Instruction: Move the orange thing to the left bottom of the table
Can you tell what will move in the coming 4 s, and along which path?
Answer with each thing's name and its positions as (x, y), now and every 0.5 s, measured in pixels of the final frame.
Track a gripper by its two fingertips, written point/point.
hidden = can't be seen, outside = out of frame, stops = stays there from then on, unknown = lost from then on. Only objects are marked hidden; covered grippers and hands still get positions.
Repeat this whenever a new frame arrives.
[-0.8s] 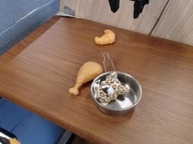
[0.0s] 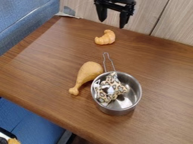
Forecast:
orange toy croissant: (106, 38) (105, 38) (105, 37) (103, 35) (99, 27) (81, 26) (45, 46) (33, 72) (30, 80)
black robot gripper: (102, 21)/(121, 28) (102, 26)/(119, 33) (102, 32)/(117, 37) (101, 34)/(114, 39) (95, 27)/(109, 31) (77, 26)/(92, 29) (42, 45)/(57, 50) (32, 70)/(46, 76) (29, 78)/(45, 84)

